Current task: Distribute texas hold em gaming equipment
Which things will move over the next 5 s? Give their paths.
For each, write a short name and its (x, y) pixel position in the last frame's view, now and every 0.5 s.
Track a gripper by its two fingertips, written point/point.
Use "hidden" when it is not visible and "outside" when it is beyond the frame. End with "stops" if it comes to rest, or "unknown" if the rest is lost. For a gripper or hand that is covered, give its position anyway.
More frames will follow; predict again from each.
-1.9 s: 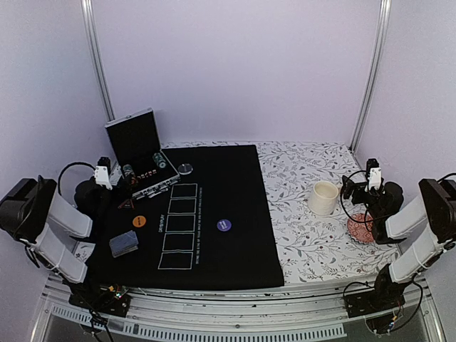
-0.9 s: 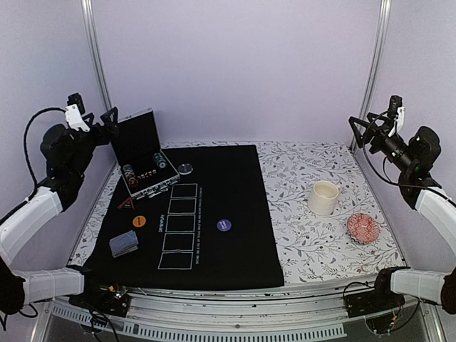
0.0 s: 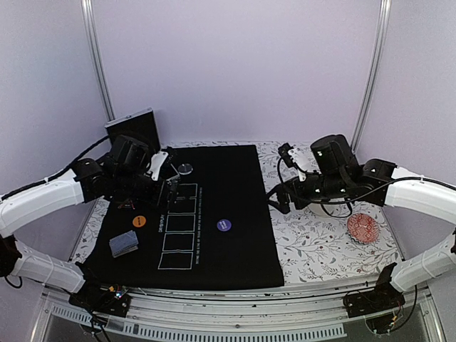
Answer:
left gripper: (168, 207)/(176, 185) (171, 217)/(181, 202) (155, 218)/(166, 208) (146, 218)/(157, 210) (169, 182)/(178, 173) (184, 160)/(195, 153) (180, 165)/(194, 162) (180, 171)/(194, 167) (180, 173)/(194, 170) (184, 178)/(197, 174) (180, 172)/(194, 167)
right gripper: (285, 213)/(266, 197) (265, 224)/(252, 212) (241, 227)/(230, 215) (225, 233)/(217, 220) (224, 235)/(216, 221) (235, 236)/(226, 222) (240, 238)/(231, 223) (242, 239)/(233, 224) (242, 239)/(233, 224) (245, 238)/(236, 224) (236, 233)/(225, 221)

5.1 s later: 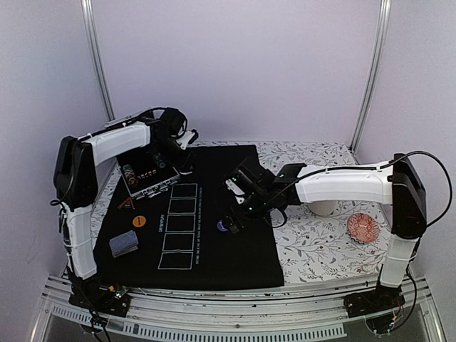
clear dealer button: (186, 169) (177, 166) (177, 180) (178, 201) (206, 244) (212, 252) stops
purple blind button: (224, 225) hidden hidden hidden (243, 212) (243, 212) hidden hidden hidden hidden hidden
left gripper: (180, 171)/(193, 166) (172, 169)/(183, 162) (171, 184)/(184, 176) (172, 205)/(186, 197) (198, 248)/(214, 239) (203, 256)/(223, 246) (225, 233)/(243, 225) (239, 216)/(254, 207) (236, 215)/(248, 206) (220, 213)/(232, 204) (208, 211)/(220, 203)
right gripper: (234, 232)/(224, 220) (220, 236)/(212, 223) (224, 233)/(217, 222) (230, 229)/(223, 218) (250, 221)/(244, 210) (259, 219)/(252, 207) (276, 215)/(269, 202) (289, 213)/(282, 200) (291, 215)/(283, 202) stops

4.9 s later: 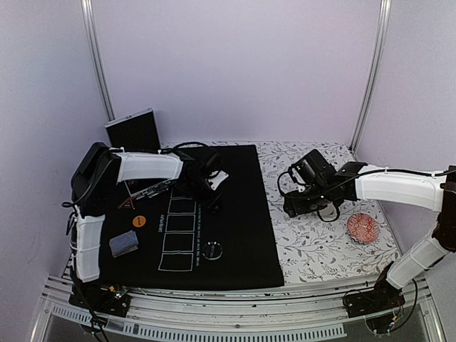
orange blind button: (139, 222) (139, 222) (139, 222) hidden hidden hidden (139, 222) (139, 222) (140, 220) (151, 210) (158, 206)
left gripper: (209, 212)/(221, 203) (198, 210)/(210, 201) (175, 236)/(187, 227) (152, 256)/(165, 249) (144, 260)/(159, 258) (151, 248)/(167, 244) (137, 223)/(154, 219) (129, 214)/(146, 211) (133, 218)/(147, 217) (144, 208)/(158, 207) (151, 205)/(165, 204)

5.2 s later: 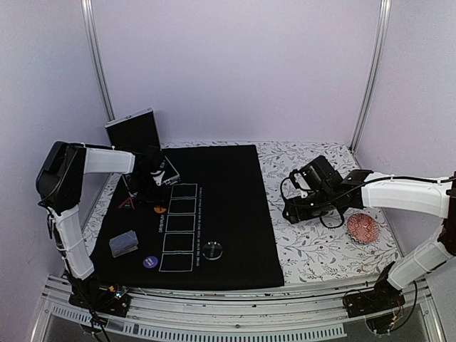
left gripper: (153, 207)/(167, 205) (148, 187)/(164, 182) (141, 156)/(151, 145) (132, 173)/(143, 163) (128, 185)/(137, 177) stops
right gripper: (293, 223)/(283, 212) (294, 219)/(281, 207) (297, 211)/(279, 195) (297, 213)/(277, 198) (292, 218)/(271, 206) stops

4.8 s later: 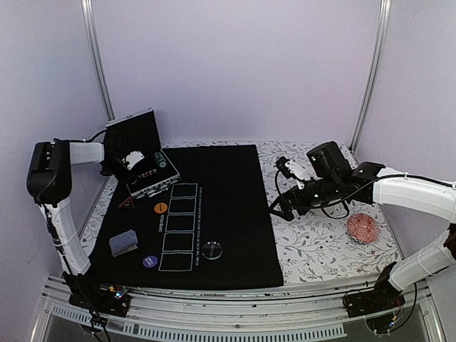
dark poker chip: (133, 182) hidden hidden hidden (160, 148) (186, 209) (190, 219) (191, 220) (192, 220) (190, 223) (188, 227)
left gripper: (129, 185)/(137, 179) (130, 187)/(137, 182) (130, 186)/(137, 181) (143, 162)/(148, 155) (158, 153)/(163, 144) (184, 213)/(189, 206) (188, 223)/(193, 216) (189, 224)/(195, 217) (190, 224)/(195, 217) (188, 227)/(193, 219) (187, 231)/(191, 222)
right gripper: (289, 221)/(269, 209) (292, 219)/(270, 207) (292, 219)/(270, 208) (291, 218)/(269, 207) (287, 219)/(266, 208) (271, 226)/(253, 218) (242, 227)/(231, 218) (217, 245)/(212, 232) (212, 246)/(208, 232) (208, 243)/(203, 230) (202, 242)/(198, 229)

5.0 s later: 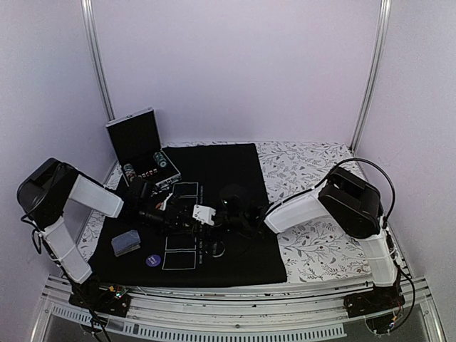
left gripper: (187, 231)/(191, 222) (188, 232)/(192, 223) (188, 232)/(191, 223) (187, 232)/(191, 223) (184, 230)/(189, 219) (175, 221)/(181, 209) (164, 214)/(171, 203) (161, 213)/(167, 201) (163, 211)/(169, 198) (171, 215)/(179, 201) (188, 231)/(199, 219)
right gripper: (202, 242)/(198, 229) (195, 241)/(191, 227) (193, 240)/(190, 226) (194, 239)/(191, 225) (195, 239)/(191, 225) (193, 238)/(189, 224) (190, 234)/(187, 222) (190, 233)/(186, 221) (195, 238)/(186, 226) (217, 236)/(203, 224) (260, 220)/(244, 205)

